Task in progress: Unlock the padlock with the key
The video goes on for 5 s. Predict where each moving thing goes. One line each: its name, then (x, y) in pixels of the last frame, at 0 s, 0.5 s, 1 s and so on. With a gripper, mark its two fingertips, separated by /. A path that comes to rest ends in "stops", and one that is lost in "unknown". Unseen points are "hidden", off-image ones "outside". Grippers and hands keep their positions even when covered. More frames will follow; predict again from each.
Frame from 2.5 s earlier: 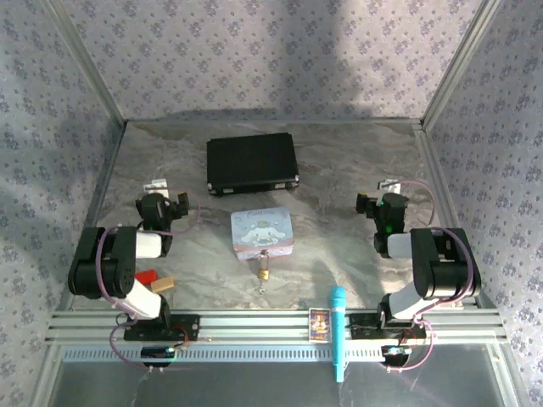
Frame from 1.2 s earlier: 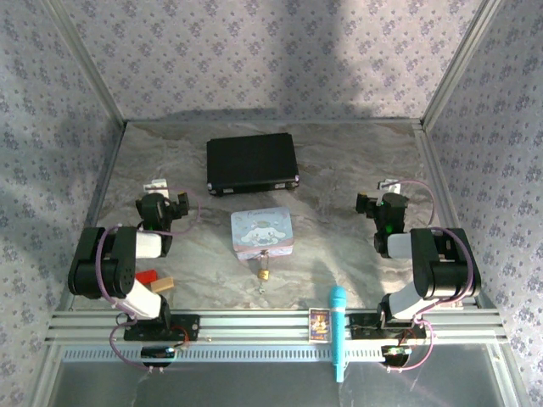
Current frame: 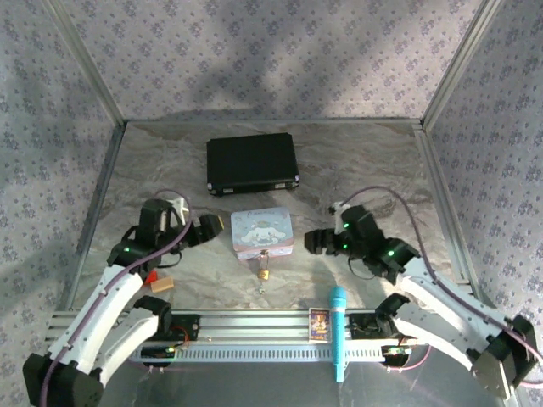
small silver key: (261, 289) hidden hidden hidden hidden hidden hidden hidden (267, 264) (267, 261) (263, 248)
robot's left gripper: (199, 232)/(220, 223) (225, 268)/(243, 263) (226, 266)/(244, 260) (225, 266)/(243, 260) (224, 267)/(242, 260) (231, 265)/(243, 260) (242, 253)/(250, 250) (243, 258)/(252, 254) (261, 251)/(269, 241) (268, 251)/(269, 250) (265, 242)/(265, 242)
robot's right gripper: (307, 237)/(329, 234) (265, 283)/(280, 277) (260, 293)/(270, 290) (258, 292)/(267, 289) (260, 291)/(267, 289) (269, 290)/(269, 289) (271, 285)/(271, 285) (276, 286)/(277, 286) (269, 268)/(269, 268) (270, 264)/(270, 264) (267, 257)/(280, 247)

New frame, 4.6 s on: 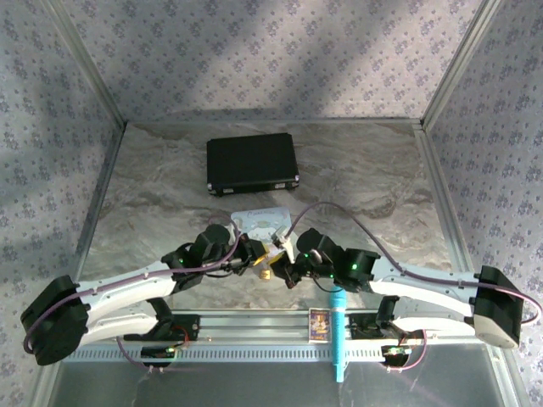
small silver key: (267, 260) (262, 245) (257, 233) (255, 232) (260, 231) (279, 238) (297, 252) (299, 254) (300, 255) (297, 260) (291, 266)
robot's left gripper: (268, 251)/(268, 251) (264, 237)/(264, 237) (259, 221)/(259, 221) (255, 217)/(255, 217) (254, 221)/(255, 219) (239, 244)/(255, 235) (250, 267)/(268, 264) (260, 261)/(270, 259) (265, 255)/(273, 253) (270, 255)/(275, 253) (273, 255)/(274, 254)
robot's right gripper: (270, 264)/(271, 264) (267, 253)/(283, 243) (260, 233)/(265, 232) (257, 232)/(258, 232) (258, 233)/(258, 233) (284, 241)/(284, 241) (301, 256)/(302, 256) (303, 258)/(303, 258) (304, 258)/(304, 258) (303, 262)/(303, 262) (290, 269)/(290, 269)

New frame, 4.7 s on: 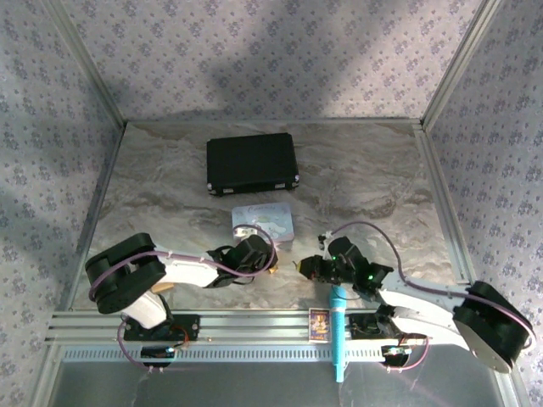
small silver key: (295, 264) (288, 267) (283, 267) (282, 266) (282, 263) (281, 260) (280, 258) (279, 257) (279, 253) (283, 250) (289, 253)
brass padlock: (271, 265) (273, 260) (274, 256) (273, 256) (272, 254) (271, 251) (270, 250) (269, 249) (270, 247) (277, 247) (281, 246)
blue and pink cartoon tin box: (263, 226) (262, 221) (260, 218) (260, 218) (258, 217) (257, 215) (256, 214) (255, 215) (255, 213) (260, 212) (269, 217)
robot's left gripper: (270, 256)/(274, 255) (273, 251)/(274, 251) (275, 246)/(275, 245) (273, 247)/(274, 246) (273, 246)/(274, 245) (272, 243)/(273, 242) (271, 241)/(272, 241) (270, 241)/(271, 240) (271, 238)/(272, 238) (274, 239)/(275, 239) (283, 240)/(284, 239)
robot's right gripper: (299, 267)/(299, 267) (292, 268)/(292, 268) (286, 269)/(286, 269) (286, 264)/(286, 264) (285, 265)/(285, 265) (282, 261)/(282, 261) (282, 259)/(282, 260) (280, 258)/(281, 258) (282, 255)/(282, 255) (285, 250)/(285, 250) (289, 248)/(289, 248)

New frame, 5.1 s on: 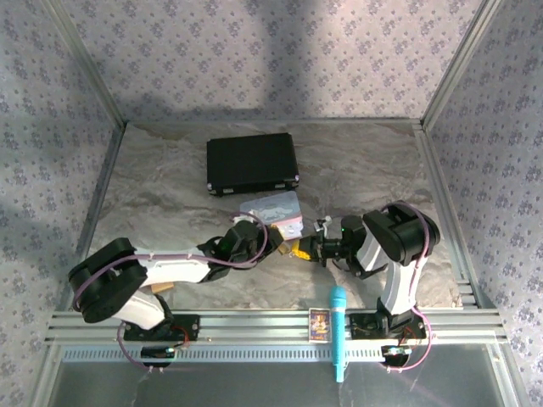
small silver key: (290, 254) (297, 250) (303, 250) (306, 252) (307, 252) (305, 249) (308, 251) (310, 252) (309, 252) (308, 253) (305, 256)
brass padlock: (282, 246) (283, 240) (284, 236) (286, 235) (285, 233) (287, 232) hidden (279, 243) (276, 247) hidden hidden
blue and pink cartoon tin box: (271, 218) (268, 209) (266, 205) (266, 205) (266, 206) (266, 205) (265, 206) (263, 211) stops
robot's left gripper: (282, 237)/(282, 236) (281, 232)/(281, 232) (280, 232)/(284, 229) (275, 237)/(284, 232) (264, 244)/(268, 242) (261, 237)/(278, 230) (266, 236)/(282, 228) (262, 243)/(273, 239) (258, 249)/(268, 246) (259, 250)/(274, 243) (260, 249)/(273, 245)
robot's right gripper: (292, 248)/(292, 248) (299, 246)/(299, 246) (306, 243)/(306, 243) (309, 249)/(309, 249) (310, 248)/(310, 248) (308, 245)/(309, 245) (312, 245)/(312, 245) (313, 247)/(313, 247) (312, 247)/(312, 247) (310, 249)/(310, 249) (309, 251)/(309, 251)

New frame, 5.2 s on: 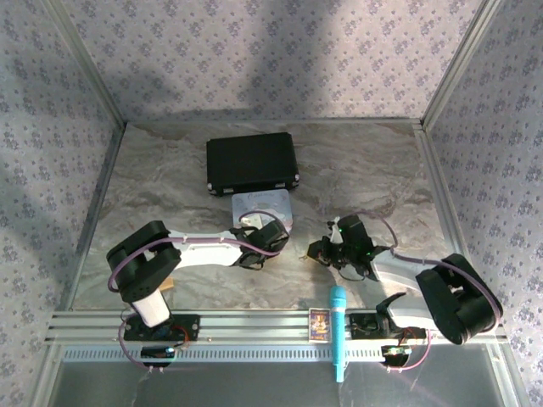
small silver key: (303, 257) (298, 254) (293, 249) (300, 246) (300, 243) (300, 239) (299, 237) (299, 236) stops
brass padlock: hidden hidden (284, 242) (287, 238) (288, 235) (289, 233) (291, 231) (292, 230) stops
blue and pink cartoon tin box: (262, 213) (262, 211) (266, 207) (266, 205) (267, 204) (267, 203) stops
robot's left gripper: (261, 250)/(270, 246) (264, 248)/(270, 245) (283, 241)/(287, 237) (285, 238)/(289, 233) (287, 234)/(291, 229) (288, 234)/(291, 228) (289, 232)/(292, 226) (290, 232)/(293, 226) stops
robot's right gripper: (306, 253)/(306, 253) (300, 248)/(300, 249) (295, 245)/(295, 245) (307, 240)/(307, 240) (311, 240)/(311, 240) (305, 237)/(306, 237) (304, 236)/(304, 236) (305, 236)/(305, 236) (306, 234)/(306, 234) stops

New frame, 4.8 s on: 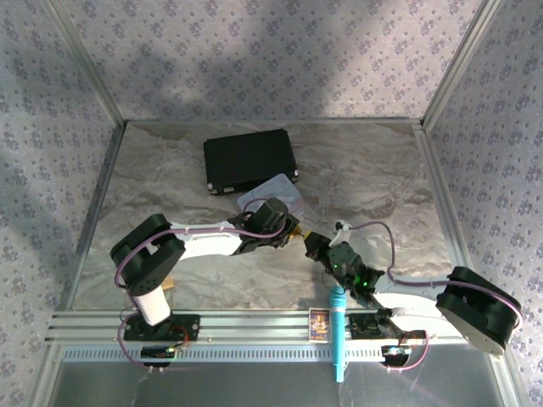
small silver key: (301, 233) (301, 233) (300, 233) (300, 233) (300, 233) (298, 236) (295, 243) (293, 247) hidden hidden hidden
brass padlock: (294, 229) (294, 229) (294, 229) (294, 229) (294, 229) (293, 230) (292, 232) hidden (283, 237) (282, 237) hidden
robot's left gripper: (294, 232)/(297, 226) (293, 231)/(296, 226) (293, 231)/(296, 226) (293, 231)/(296, 225) (293, 231)/(296, 225) (292, 230)/(295, 226) (300, 232)/(302, 229) (297, 235)/(299, 233) (273, 238)/(278, 232) (250, 252)/(258, 244) (239, 256)/(247, 248)
robot's right gripper: (308, 233)/(308, 233) (306, 231)/(307, 231) (305, 232)/(305, 232) (306, 231)/(306, 231) (306, 231)/(306, 231) (307, 232)/(307, 232) (299, 238)/(300, 238) (309, 239)/(309, 239) (299, 245)/(306, 246) (288, 242)/(296, 242) (294, 247)/(296, 246)

